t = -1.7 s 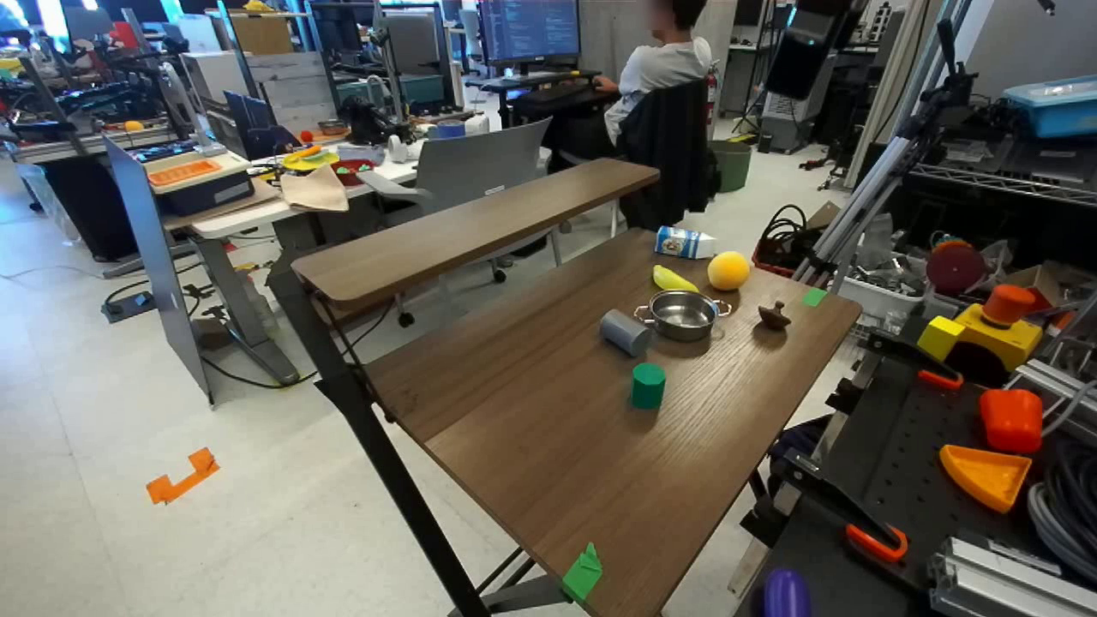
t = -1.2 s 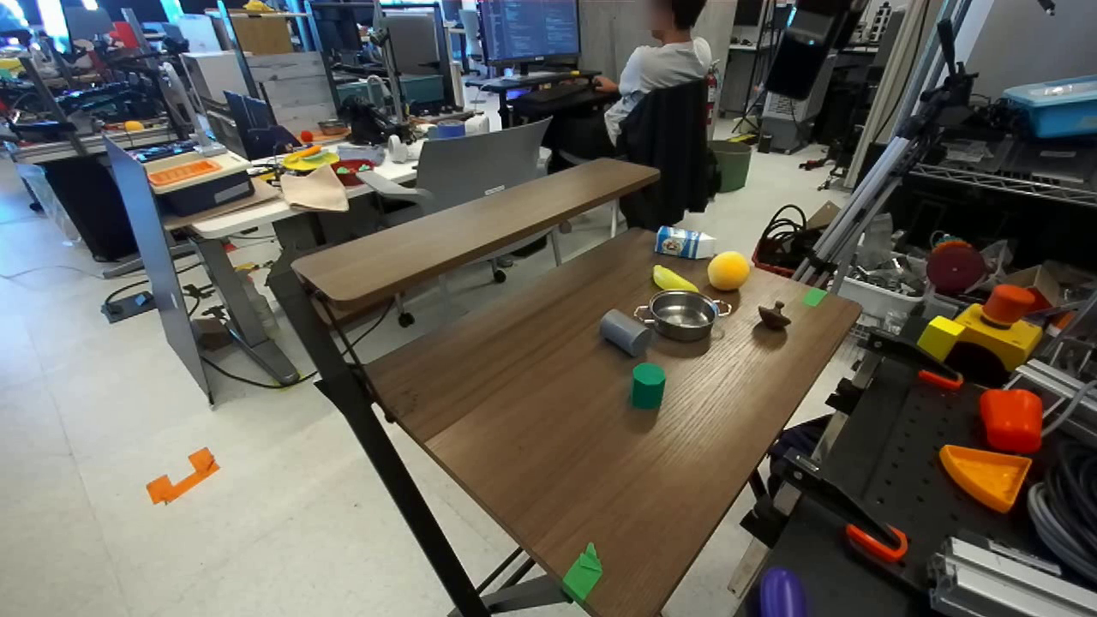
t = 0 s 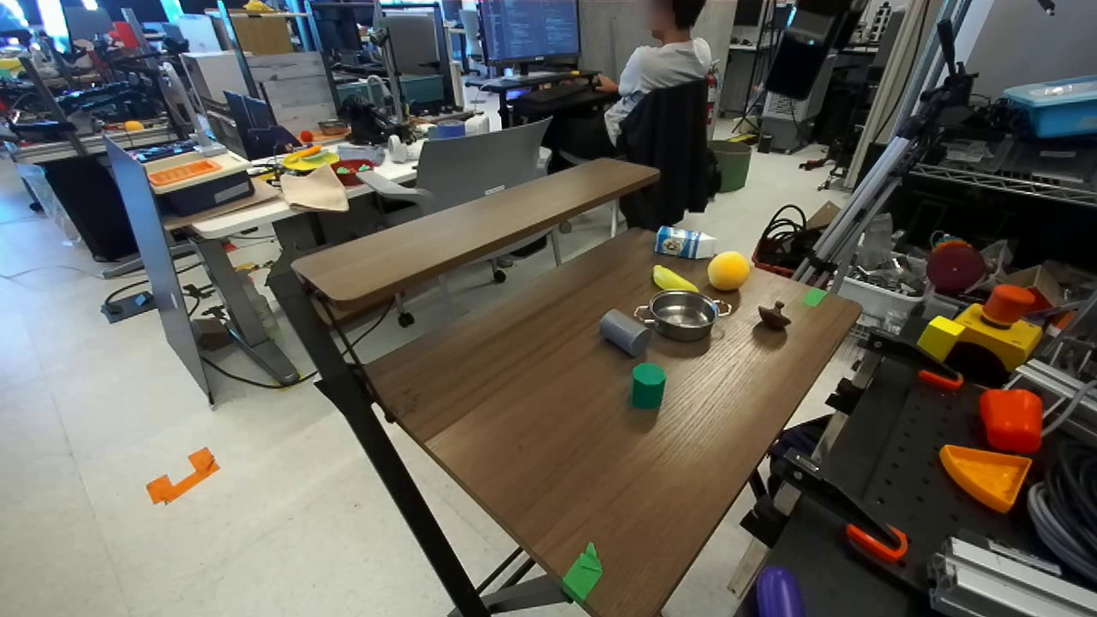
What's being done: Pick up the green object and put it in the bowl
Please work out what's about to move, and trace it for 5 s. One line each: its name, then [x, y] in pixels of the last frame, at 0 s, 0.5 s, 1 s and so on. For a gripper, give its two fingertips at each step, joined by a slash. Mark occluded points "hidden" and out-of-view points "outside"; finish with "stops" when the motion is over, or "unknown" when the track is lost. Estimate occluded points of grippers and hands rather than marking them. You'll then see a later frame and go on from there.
gripper: [825, 41]/[786, 87] [830, 74]/[788, 119] [792, 192]/[731, 221] [755, 254]/[682, 266] [749, 293]/[676, 299] [715, 338]/[642, 344] [701, 353]/[630, 359] [689, 371]/[620, 378] [676, 378]/[609, 387] [661, 387]/[622, 393] [664, 377]/[634, 381]

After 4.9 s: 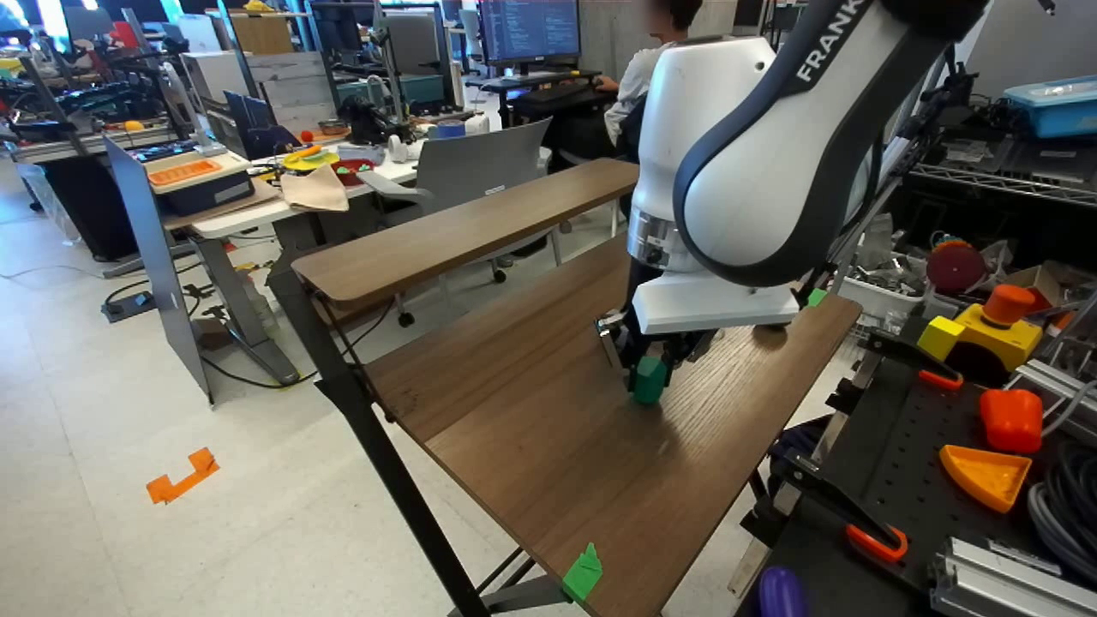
green cylinder: [648, 381] [699, 326] [744, 281] [721, 258] [690, 267] [691, 289] [685, 297] [679, 304] [671, 308] [684, 301] [705, 294]
small steel bowl with handles: [682, 315] [682, 315] [682, 315] [682, 315] [682, 315] [682, 315] [682, 315] [682, 315] [678, 314] [685, 305] [700, 297]
gripper: [660, 382]/[630, 386] [711, 328]/[680, 330] [758, 287]/[728, 284] [735, 263]/[706, 258] [700, 277]/[672, 272] [708, 298]/[680, 293] [694, 301]/[667, 296] [688, 311]/[662, 306] [694, 316]/[656, 310] [706, 299]/[647, 287] [718, 271]/[654, 255]

